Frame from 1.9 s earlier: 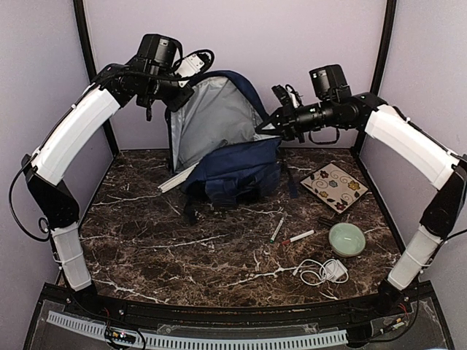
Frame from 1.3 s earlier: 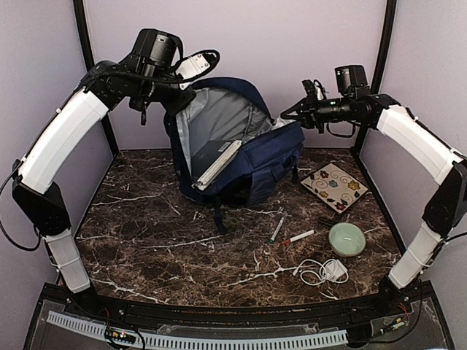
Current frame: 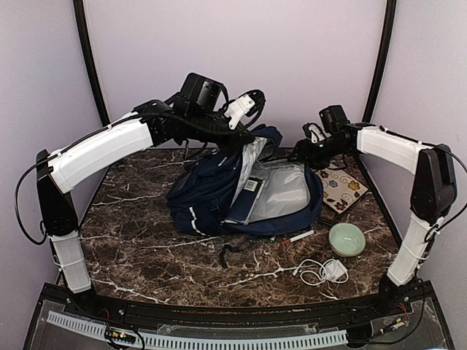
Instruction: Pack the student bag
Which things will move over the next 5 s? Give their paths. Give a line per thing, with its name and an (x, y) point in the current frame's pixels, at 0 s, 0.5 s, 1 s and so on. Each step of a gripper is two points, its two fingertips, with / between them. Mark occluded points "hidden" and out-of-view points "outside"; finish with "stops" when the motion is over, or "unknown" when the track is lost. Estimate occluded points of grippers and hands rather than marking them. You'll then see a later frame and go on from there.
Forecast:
navy blue backpack: (246, 189) (246, 192) (242, 197) (226, 202) (215, 204) (203, 205) (199, 206) (199, 206) (206, 192) stops
dark blue book: (243, 199) (244, 204) (237, 208) (218, 211) hidden hidden hidden hidden hidden hidden hidden
white marker with green tip: (277, 230) hidden hidden hidden hidden (261, 249) (261, 249) (261, 249) (264, 249) stops
robot's left gripper: (250, 138)/(251, 139) (258, 149)/(260, 151) (260, 158)/(262, 160) (203, 154)/(206, 158) (180, 161)/(178, 200) (192, 163)/(205, 179) (143, 174)/(162, 178) (137, 180)/(156, 181) (164, 186)/(176, 192) (131, 166)/(151, 165) (142, 183)/(151, 181)
robot's right gripper: (288, 160)/(301, 165) (302, 176)/(318, 180) (309, 196)/(322, 199) (248, 225)/(255, 225) (229, 222)/(240, 214) (267, 181)/(278, 182) (252, 197)/(264, 200) (252, 215)/(254, 215) (271, 157)/(278, 160) (265, 182)/(280, 186) (259, 208)/(261, 209)

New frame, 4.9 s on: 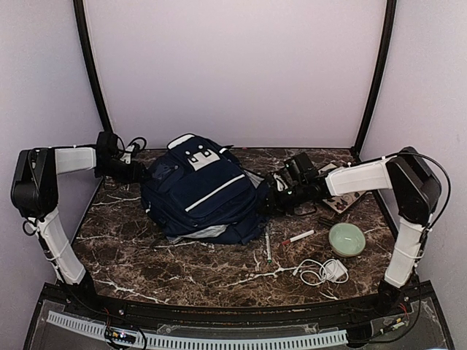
navy blue backpack: (204, 192) (216, 191) (218, 191) (217, 190) (217, 188) (219, 183) (219, 181) stops
robot's left gripper: (141, 181)/(153, 179) (150, 202)/(163, 203) (176, 214)/(183, 234) (188, 232)/(189, 251) (192, 219)/(193, 232) (189, 210)/(190, 212) (188, 199)/(188, 200) (190, 193)/(191, 194) stops
robot's right gripper: (257, 211)/(259, 212) (277, 173)/(284, 178) (285, 179)/(296, 185) (280, 184)/(291, 189) (277, 193)/(288, 198) (279, 191)/(290, 196) (256, 196)/(266, 196) (247, 217)/(257, 213) (250, 225)/(262, 220) (250, 203)/(260, 201) (252, 196)/(266, 192)

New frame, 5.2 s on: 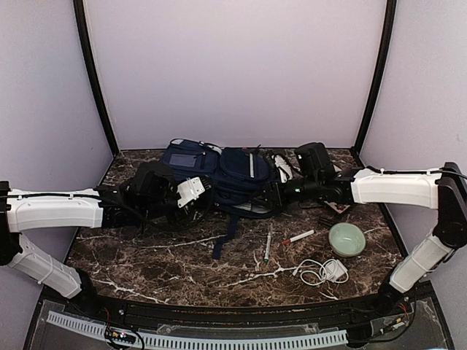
navy blue backpack: (218, 180) (217, 183) (216, 184) (216, 184) (217, 184) (219, 184) (219, 184) (219, 184) (217, 186) (209, 194) (206, 196)
robot's left gripper: (193, 195)/(194, 197) (201, 203)/(202, 204) (206, 206)/(207, 208) (206, 206)/(207, 208) (209, 206)/(210, 208) (211, 207)/(211, 209) (211, 207)/(211, 209) (210, 208)/(211, 210) (185, 199)/(186, 201) (177, 189)/(189, 204) (232, 223)/(233, 244)
robot's right gripper: (251, 199)/(262, 195) (225, 212)/(231, 214) (225, 209)/(231, 213) (217, 204)/(225, 210) (226, 206)/(227, 207) (254, 209)/(255, 210) (254, 215)/(262, 216) (257, 211)/(257, 211) (279, 213)/(279, 213) (263, 227)/(263, 227) (260, 226)/(261, 226)

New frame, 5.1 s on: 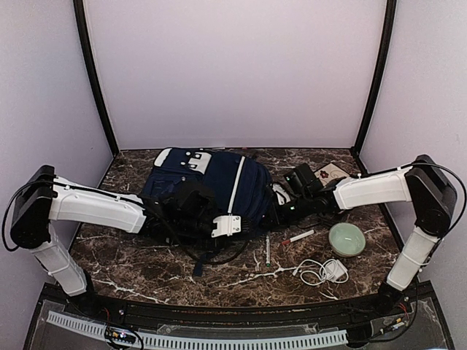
navy blue backpack: (206, 196) (205, 196) (204, 195) (201, 193) (203, 193) (208, 197) (208, 202) (202, 206) (199, 208) (203, 208) (205, 209)
robot's left gripper: (234, 224)/(234, 245) (235, 219)/(233, 236) (229, 219)/(228, 238) (217, 220)/(220, 239) (220, 221)/(221, 223) (208, 229)/(209, 232) (171, 203)/(183, 218) (140, 205)/(162, 209) (125, 231)/(144, 227) (149, 193)/(163, 189) (155, 166)/(163, 176)
robot's right gripper: (260, 226)/(261, 226) (255, 220)/(256, 220) (252, 218)/(252, 218) (244, 208)/(244, 208) (247, 207)/(247, 207) (283, 199)/(284, 199) (276, 203)/(277, 203) (244, 227)/(245, 227) (240, 229)/(241, 229) (208, 256)/(209, 255) (205, 253)/(205, 253)

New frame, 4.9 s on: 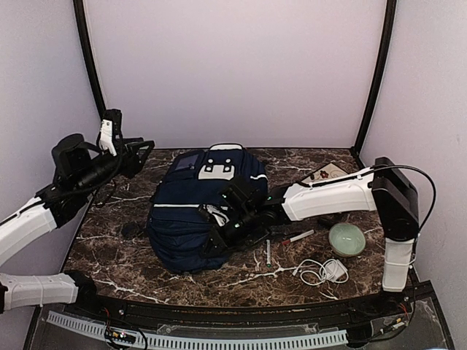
robot's left gripper: (144, 142)/(155, 145) (186, 231)/(187, 258) (190, 241)/(190, 246) (192, 234)/(192, 236) (187, 235)/(187, 238) (186, 238)/(186, 241) (186, 243)/(186, 256) (207, 180)/(214, 203) (213, 162)/(229, 173) (213, 167)/(228, 177) (212, 169)/(227, 180)
robot's right gripper: (203, 255)/(204, 255) (206, 248)/(206, 248) (208, 248)/(209, 248) (232, 237)/(233, 237) (270, 219)/(270, 219) (270, 200)/(270, 200) (279, 188)/(287, 190) (248, 187)/(256, 185) (247, 194)/(254, 193) (248, 193)/(248, 193) (244, 190)/(248, 189)

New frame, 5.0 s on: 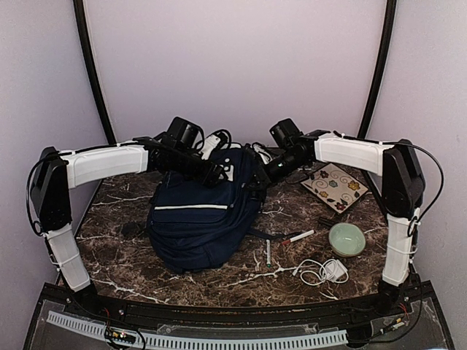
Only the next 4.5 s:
navy blue backpack: (204, 209) (204, 209) (204, 209) (204, 209) (204, 209) (206, 208) (214, 203) (211, 198) stops
robot's left gripper: (212, 169)/(226, 180) (211, 169)/(226, 181) (211, 170)/(226, 182) (211, 172)/(225, 184) (210, 165)/(228, 181) (183, 157)/(202, 165) (168, 192)/(179, 195) (169, 165)/(180, 177) (183, 137)/(194, 164) (200, 130)/(203, 163)
robot's right gripper: (245, 190)/(248, 189) (245, 190)/(249, 189) (244, 188)/(248, 187) (245, 187)/(246, 187) (248, 197)/(249, 197) (252, 207)/(253, 207) (252, 165)/(252, 165) (233, 145)/(233, 145) (217, 139)/(217, 139) (215, 143)/(215, 143)

